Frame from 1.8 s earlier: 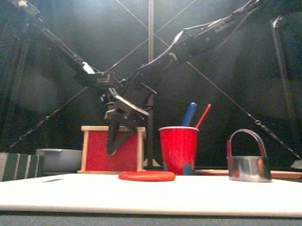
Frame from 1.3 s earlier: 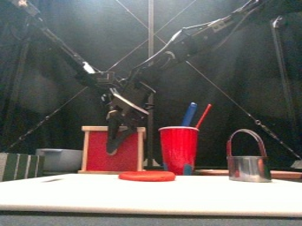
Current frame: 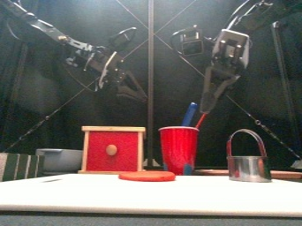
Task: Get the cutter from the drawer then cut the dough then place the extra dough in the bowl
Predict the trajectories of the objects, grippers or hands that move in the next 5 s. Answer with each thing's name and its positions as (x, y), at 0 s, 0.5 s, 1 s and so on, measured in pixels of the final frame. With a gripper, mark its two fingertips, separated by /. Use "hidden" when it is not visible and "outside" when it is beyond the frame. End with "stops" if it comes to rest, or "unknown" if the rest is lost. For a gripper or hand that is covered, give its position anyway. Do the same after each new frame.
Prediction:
metal cutter with handle: (249, 160) (249, 160) (249, 160) (216, 154) (182, 148) (153, 146) (146, 150) (145, 151) stops
robot's left gripper: (140, 88)/(141, 86) (135, 71)/(136, 68) (112, 48)/(113, 45) (110, 57)/(110, 54) (100, 73)/(100, 71) (89, 79)/(88, 77) stops
robot's right gripper: (202, 103)/(202, 104) (228, 98)/(223, 111) (253, 119)/(237, 126) (241, 131)/(234, 133) (195, 120)/(194, 122) (147, 123)/(148, 124) (142, 125)/(143, 126) (141, 127)/(142, 128) (145, 128)/(146, 129) (144, 128)/(145, 129) (133, 124)/(142, 131)

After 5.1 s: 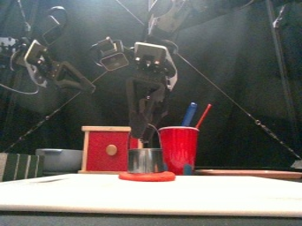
blue utensil: (186, 124) (186, 124) (186, 124) (189, 124) (191, 125) stops
robot's left gripper: (89, 80)/(88, 78) (94, 74)/(93, 71) (113, 84)/(108, 69) (132, 88)/(126, 70) (127, 96)/(120, 80) (125, 121)/(117, 114) (130, 127)/(125, 122) (134, 122)/(128, 117) (129, 125)/(122, 121) (126, 127)/(120, 125) (129, 131)/(122, 129)
robot's right gripper: (134, 125)/(143, 132) (131, 82)/(140, 97) (145, 76)/(146, 99) (146, 85)/(147, 106) (162, 93)/(164, 110) (163, 105)/(170, 120) (161, 114)/(168, 127) (162, 120)/(168, 129) (159, 127)/(164, 135) (160, 132)/(165, 138) (164, 140)/(168, 146)

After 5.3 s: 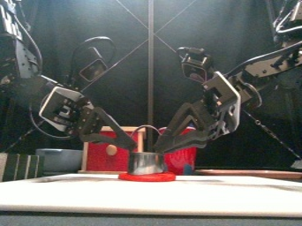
robot's left gripper: (124, 137)/(118, 135) (121, 149)/(115, 149) (121, 151)/(114, 151) (121, 154)/(114, 155) (120, 157)/(113, 157) (121, 157)/(113, 158) (121, 161)/(114, 162) (124, 142)/(117, 141) (125, 137)/(114, 134) (133, 103)/(122, 95) (117, 103)/(107, 94)
robot's right gripper: (162, 139)/(166, 145) (161, 148)/(166, 152) (165, 155)/(170, 159) (167, 162)/(172, 165) (168, 163)/(172, 166) (167, 163)/(172, 166) (169, 169)/(173, 171) (166, 154)/(169, 158) (161, 147)/(164, 153) (156, 144)/(160, 150) (146, 122)/(149, 132)

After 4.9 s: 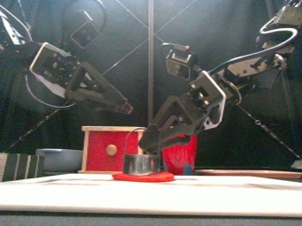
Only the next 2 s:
robot's left gripper: (119, 100)/(108, 91) (120, 123)/(114, 118) (117, 140)/(113, 138) (112, 152)/(108, 152) (116, 132)/(112, 131)
robot's right gripper: (146, 127)/(151, 136) (152, 130)/(149, 139) (150, 114)/(143, 123) (148, 124)/(142, 131) (147, 124)/(141, 132)

